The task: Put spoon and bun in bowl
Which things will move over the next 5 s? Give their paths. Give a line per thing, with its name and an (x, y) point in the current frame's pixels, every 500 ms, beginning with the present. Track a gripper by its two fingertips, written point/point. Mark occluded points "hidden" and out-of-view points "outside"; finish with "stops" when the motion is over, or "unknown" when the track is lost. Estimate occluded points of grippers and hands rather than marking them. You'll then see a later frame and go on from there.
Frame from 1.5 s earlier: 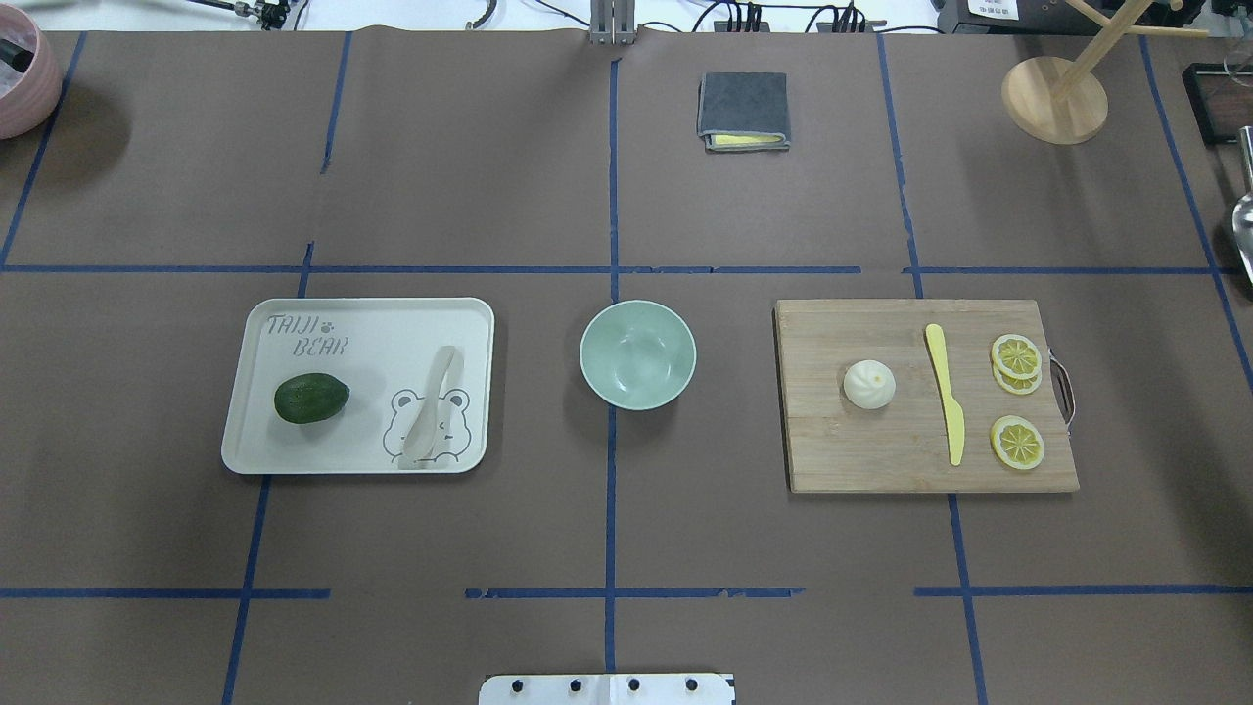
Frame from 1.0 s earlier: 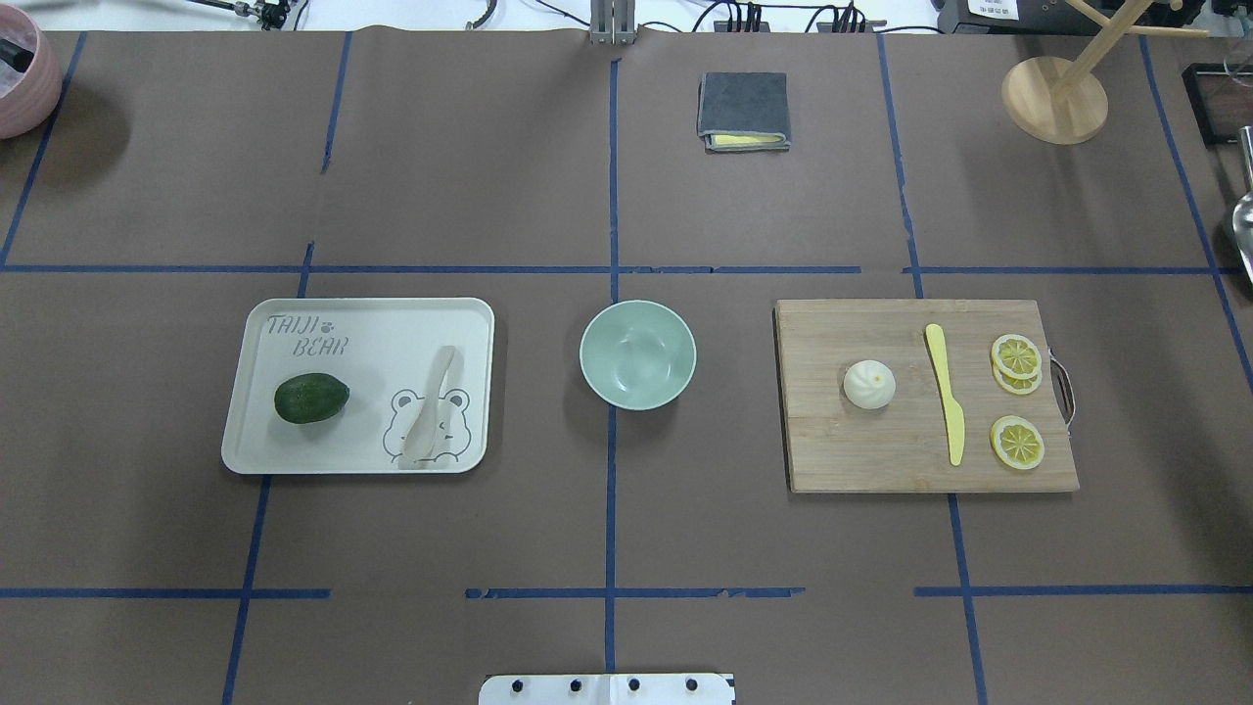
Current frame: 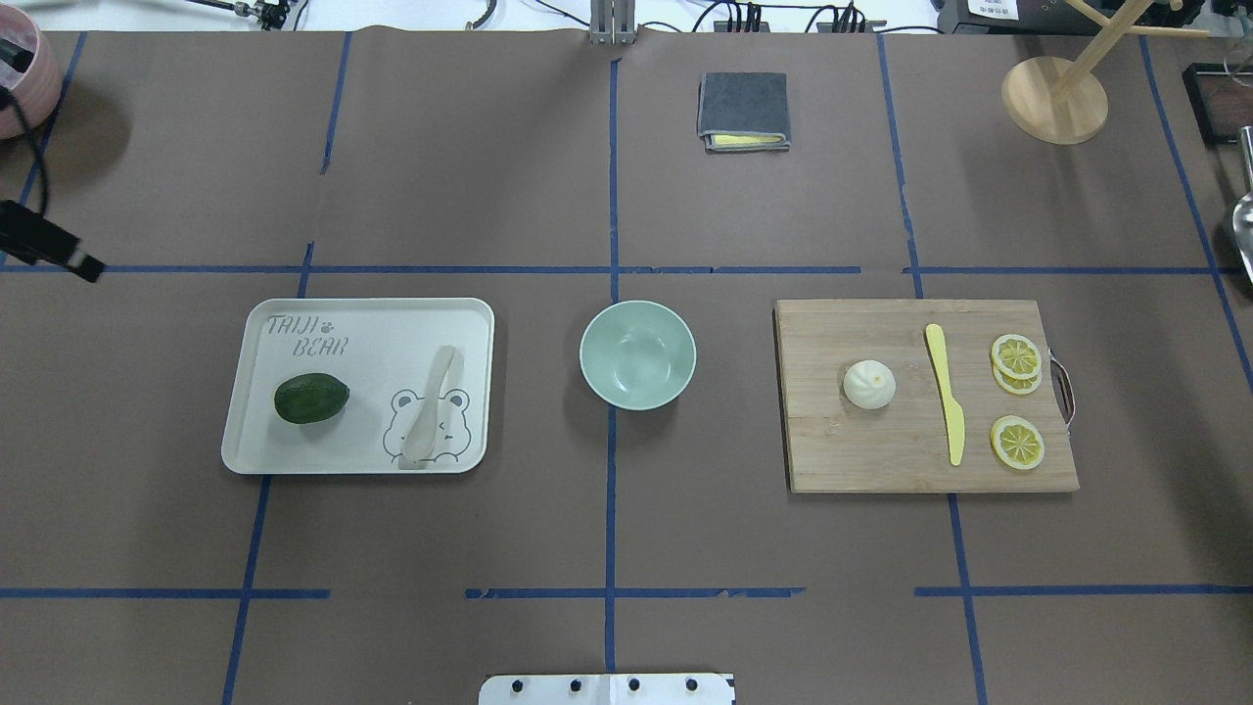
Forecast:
white spoon: (427, 409) (427, 409) (427, 409) (427, 409) (427, 409) (439, 404) (460, 396) (480, 388) (519, 375) (622, 322) (632, 330)
robot's left gripper: (46, 262)/(99, 277) (305, 298)/(371, 314) (375, 326)/(441, 346) (402, 363)/(462, 383) (411, 376)/(465, 396) (423, 382)/(459, 395) (433, 386)/(453, 394) (469, 376)/(480, 380) (585, 332)/(598, 334) (635, 298)/(648, 300) (595, 307)/(652, 315)
robot's right gripper: outside outside outside outside outside outside outside outside outside outside (1147, 313)/(1217, 321)

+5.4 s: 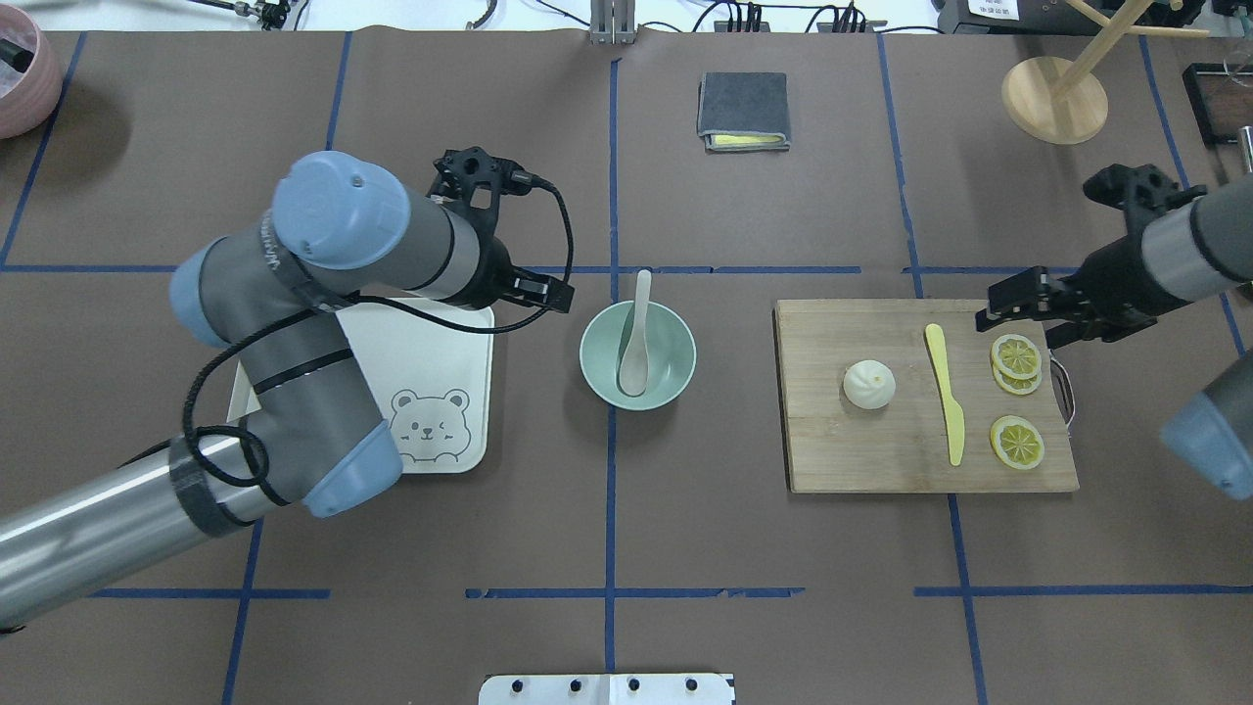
white bun: (869, 384) (869, 384) (869, 384) (864, 383) (796, 368) (729, 353) (673, 343) (668, 357) (664, 371) stops
robot's left gripper: (508, 290)/(569, 305) (439, 294)/(499, 316) (434, 297)/(495, 319) (434, 298)/(495, 320) (434, 294)/(495, 316) (390, 279)/(451, 305) (356, 268)/(416, 298) (352, 268)/(414, 298) (350, 269)/(412, 300) (322, 268)/(382, 301) (155, 219)/(207, 264)
robot's right gripper: (997, 327)/(1067, 343) (870, 362)/(940, 380) (847, 383)/(913, 397) (860, 382)/(906, 391) (867, 377)/(877, 380) (767, 345)/(777, 348) (678, 341)/(685, 344) (659, 352)/(669, 356) (635, 343)/(691, 365) (650, 326)/(723, 357) (840, 297)/(916, 320)

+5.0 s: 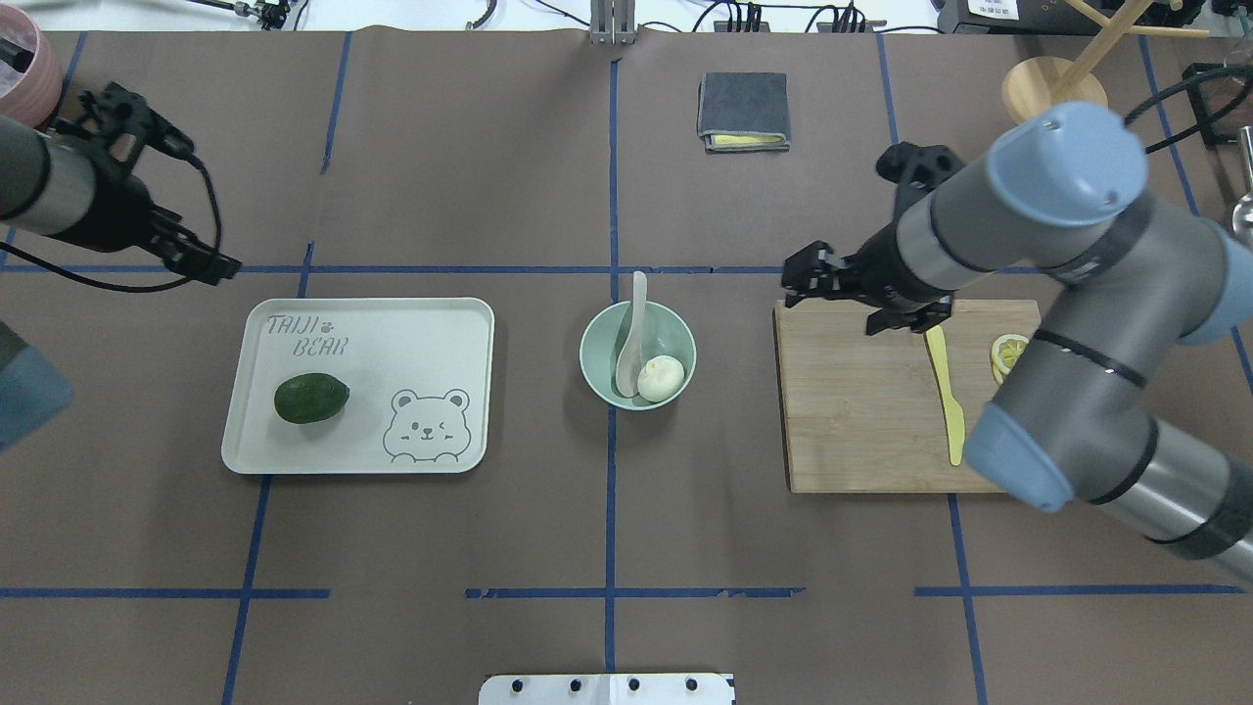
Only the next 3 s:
robot's left gripper: (174, 225)/(227, 268) outside outside outside outside outside outside
robot's right gripper: (817, 300)/(893, 324) (1088, 272)/(1166, 280) outside outside stops

